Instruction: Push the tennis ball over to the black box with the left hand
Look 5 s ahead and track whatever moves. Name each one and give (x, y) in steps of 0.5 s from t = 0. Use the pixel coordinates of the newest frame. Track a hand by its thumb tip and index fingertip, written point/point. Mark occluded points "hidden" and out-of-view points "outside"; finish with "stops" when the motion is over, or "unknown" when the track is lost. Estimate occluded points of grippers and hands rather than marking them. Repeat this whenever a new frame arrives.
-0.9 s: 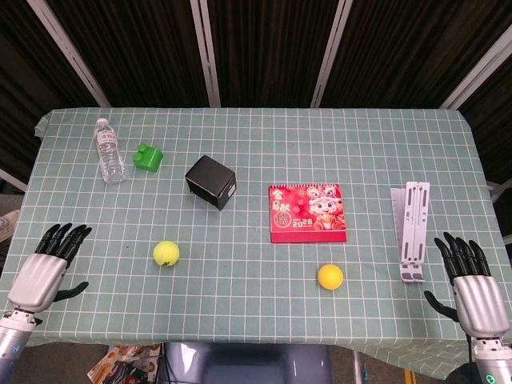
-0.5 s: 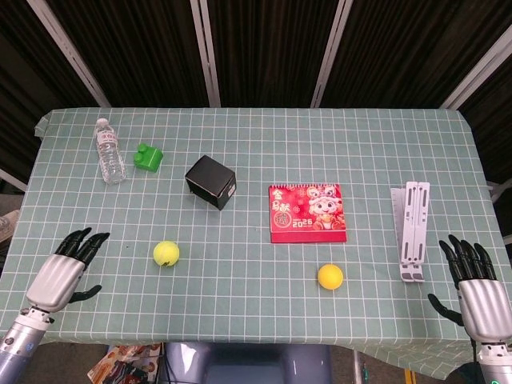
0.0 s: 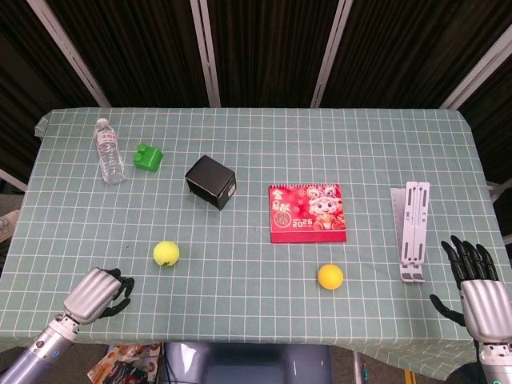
yellow-green tennis ball: (166, 254) (166, 254) (168, 251) (175, 237) (183, 224) (184, 217) (190, 210) (193, 205) (198, 202) (207, 192) (207, 186)
left robot hand: (129, 300)/(127, 294) (136, 297)/(135, 291) (152, 285)/(152, 279) (165, 273)/(165, 264) (173, 257)/(174, 250) (171, 245)/(173, 237) (178, 239)/(181, 229) (180, 235)/(186, 221) (178, 232)/(187, 214) (186, 233)/(203, 202) (186, 232)/(203, 199)
right robot hand: (431, 296)/(442, 242) (434, 297)/(446, 242) (435, 297)/(447, 242) (436, 297)/(448, 243) (437, 297)/(450, 243) (439, 298)/(453, 244) (438, 299)/(452, 245) (437, 301)/(450, 247) (436, 304)/(449, 250) (433, 308)/(445, 255) (430, 316)/(439, 262)

